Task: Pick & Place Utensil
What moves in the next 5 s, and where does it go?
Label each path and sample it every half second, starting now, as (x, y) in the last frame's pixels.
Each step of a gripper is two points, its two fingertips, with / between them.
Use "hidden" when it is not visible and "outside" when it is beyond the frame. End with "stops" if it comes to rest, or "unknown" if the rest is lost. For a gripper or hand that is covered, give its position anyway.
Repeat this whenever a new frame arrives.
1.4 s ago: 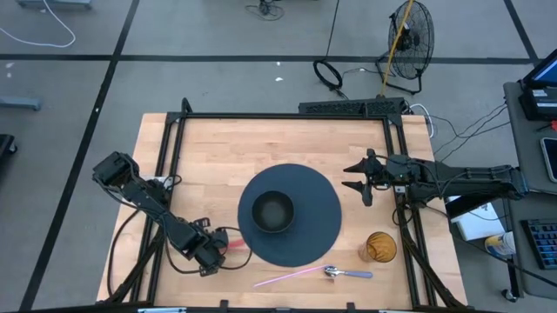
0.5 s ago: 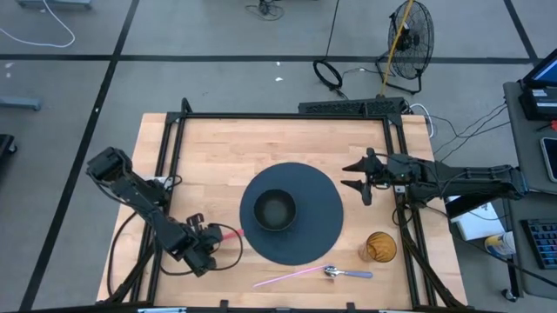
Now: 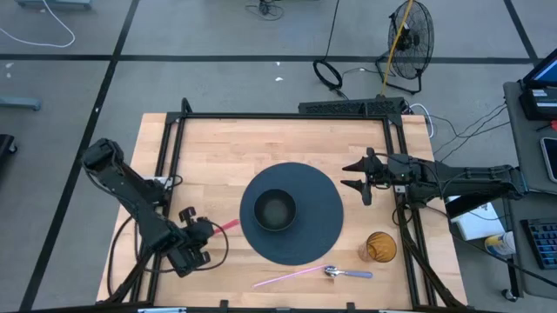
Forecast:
pink-handled fork: (218, 230) (216, 216) (214, 201) (217, 191) (230, 189) (243, 188) (256, 188) (266, 188) (270, 189) (275, 189) (278, 190)
robot's left gripper: (210, 232)/(211, 232) (215, 217)/(215, 217) (212, 197)/(212, 198) (218, 193)/(218, 193) (233, 188)/(233, 188) (251, 185)/(251, 185) (260, 184)/(260, 185) (269, 192)/(269, 193) (278, 190)/(278, 191) stops

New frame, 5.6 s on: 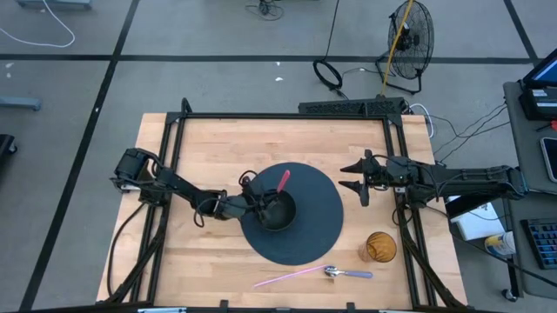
pink-handled fork: (278, 190) (281, 193) (284, 196) (287, 204) stops
robot's left gripper: (277, 193)/(278, 193) (281, 195)/(282, 196) (281, 195)/(283, 198) (281, 195)/(284, 200) (283, 194)/(285, 199) (285, 191)/(288, 198) (277, 192)/(278, 199) (262, 196)/(263, 203) stops
robot's right gripper: (339, 181)/(340, 170) (339, 181)/(340, 171) (339, 182)/(340, 171) (339, 182)/(340, 171) (339, 182)/(340, 171) (339, 181)/(340, 171) (341, 187)/(340, 175) (348, 210)/(343, 197) (352, 225)/(349, 211) (357, 243)/(354, 228) (354, 257)/(350, 247)

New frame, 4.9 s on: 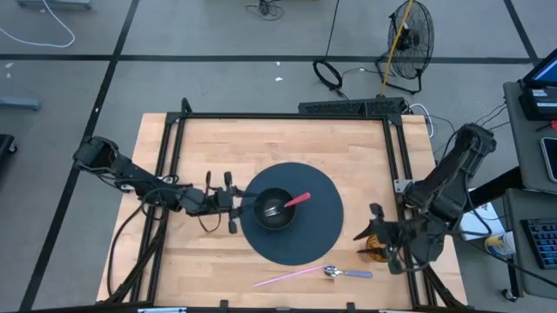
robot's right gripper: (357, 252)/(354, 241) (336, 268)/(332, 257) (328, 270)/(326, 259) (330, 274)/(330, 264) (335, 278)/(336, 268) (340, 277)/(341, 266) (340, 279)/(342, 270) (344, 274)/(345, 266) (346, 271)/(347, 266) (350, 267)/(351, 261) (352, 260)/(353, 258)

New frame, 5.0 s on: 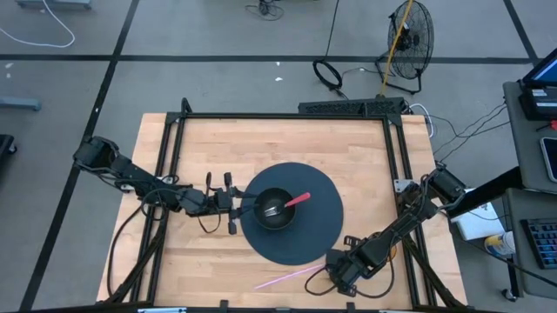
robot's right gripper: (352, 260)/(353, 258) (348, 259)/(348, 258) (338, 261)/(338, 260) (329, 257)/(329, 257) (330, 259)/(330, 257) (336, 261)/(336, 255) (337, 257)/(338, 251) (337, 255)/(338, 252) stops

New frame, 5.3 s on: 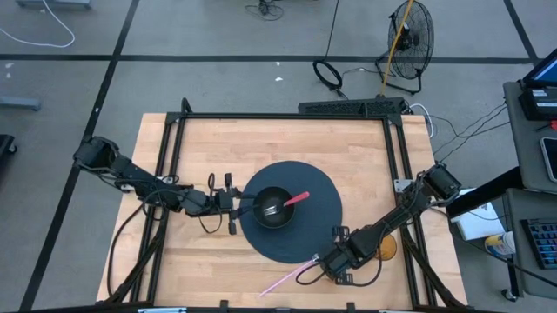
purple-handled spoon: (336, 257) (333, 255) (332, 254) (333, 249) (329, 236) (326, 224) (323, 213) (313, 198) (305, 193) (298, 186) (287, 191)
robot's left gripper: (258, 197)/(259, 205) (258, 197)/(259, 205) (258, 197)/(259, 205) (258, 197)/(259, 205) (258, 197)/(259, 205) (258, 197)/(259, 205) (258, 198)/(259, 205) (251, 193)/(253, 200) (236, 192)/(237, 200) stops
robot's right gripper: (334, 257)/(334, 255) (334, 253)/(334, 251) (332, 252)/(332, 250) (332, 246)/(332, 244) (327, 231)/(327, 230) (325, 219)/(325, 218) (325, 210)/(324, 209) (315, 198)/(315, 197) (310, 193)/(309, 191) (297, 186)/(297, 184) (285, 192)/(284, 191)

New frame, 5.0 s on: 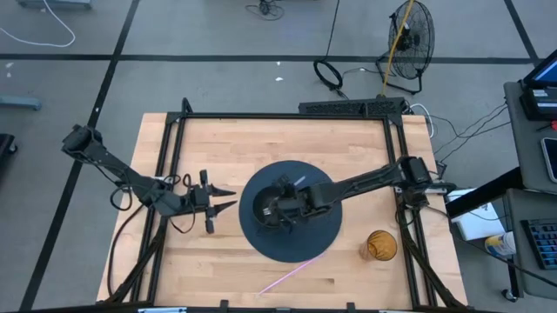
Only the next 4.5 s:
purple-handled spoon: (287, 191) (285, 194) (285, 195) (285, 197) (285, 199) (285, 200) (285, 200) (283, 200) (282, 200) (279, 201)
robot's right gripper: (285, 192)/(284, 191) (282, 193)/(281, 192) (285, 197)/(284, 196) (285, 197)/(284, 196) (286, 202)/(285, 200) (286, 204)/(285, 203) (288, 199)/(286, 197) (287, 197)/(286, 196) stops

